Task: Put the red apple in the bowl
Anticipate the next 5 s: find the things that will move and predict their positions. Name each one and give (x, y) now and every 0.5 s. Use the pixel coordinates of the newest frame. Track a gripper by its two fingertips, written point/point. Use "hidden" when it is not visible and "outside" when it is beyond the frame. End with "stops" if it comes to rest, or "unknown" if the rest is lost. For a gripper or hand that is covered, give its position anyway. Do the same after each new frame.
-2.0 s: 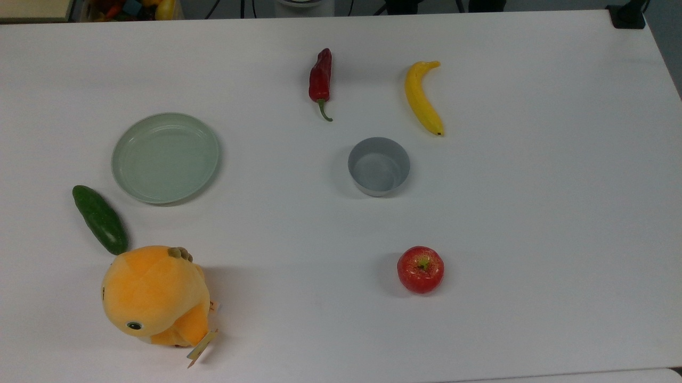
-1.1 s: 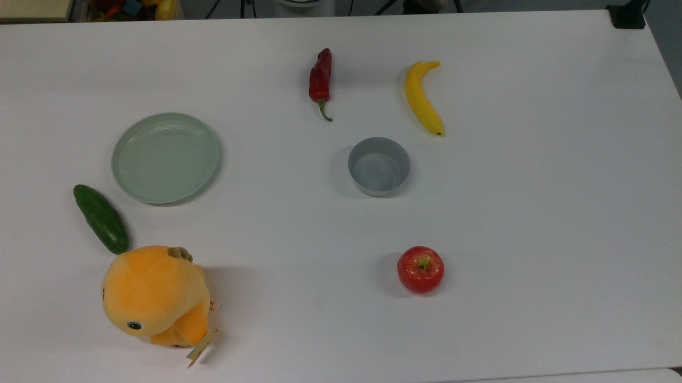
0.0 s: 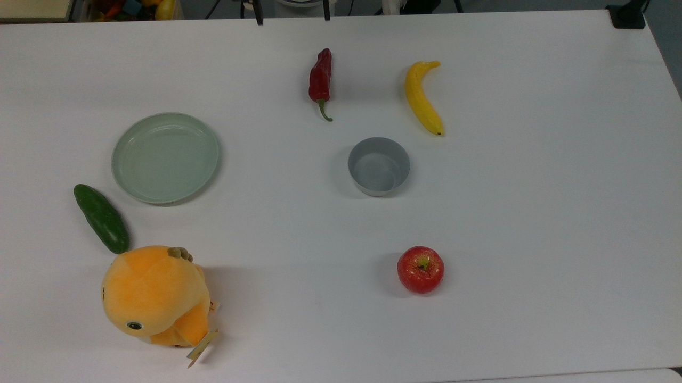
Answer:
gripper: (264, 24)/(325, 20) (309, 89)/(373, 84) (362, 149)/(423, 143) (379, 207)/(438, 204) (390, 232)/(446, 229) (393, 249)/(446, 247) (397, 257)/(449, 253) (403, 262)/(453, 257) (399, 267)/(449, 261) (398, 273)/(446, 267) (403, 276)/(442, 271)

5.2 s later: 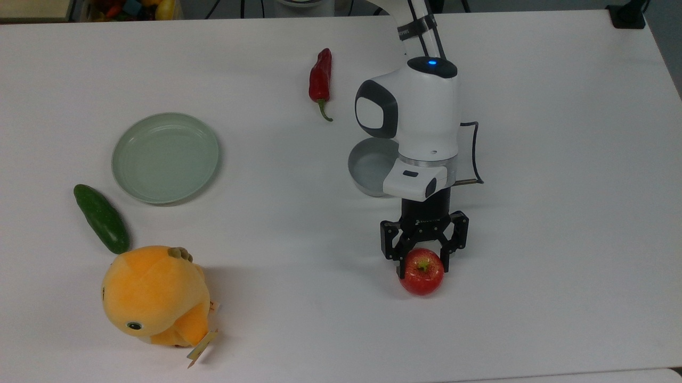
red apple: (421, 271) (416, 262) (397, 216) (374, 139) (358, 71) (351, 75) (357, 106) (374, 137) (387, 153) (386, 158) (385, 162)
gripper: (403, 277)/(442, 271) (397, 271)/(439, 266) (373, 222)/(420, 223) (348, 137)/(398, 140) (334, 69)/(381, 64) (329, 80)/(370, 72) (339, 112)/(378, 104) (356, 146)/(394, 139) (373, 161)/(410, 153) (368, 164)/(408, 155) (355, 161)/(403, 152)

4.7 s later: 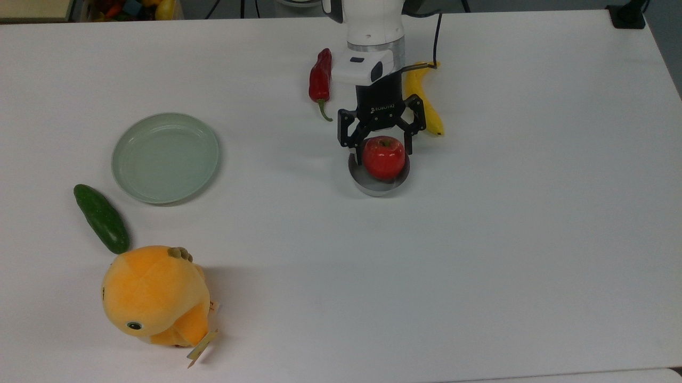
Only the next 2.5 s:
gripper: (361, 163)/(407, 153) (346, 147)/(395, 140) (312, 80)/(367, 79) (267, 17)/(327, 20) (248, 4)/(307, 2) (250, 13)/(310, 9)

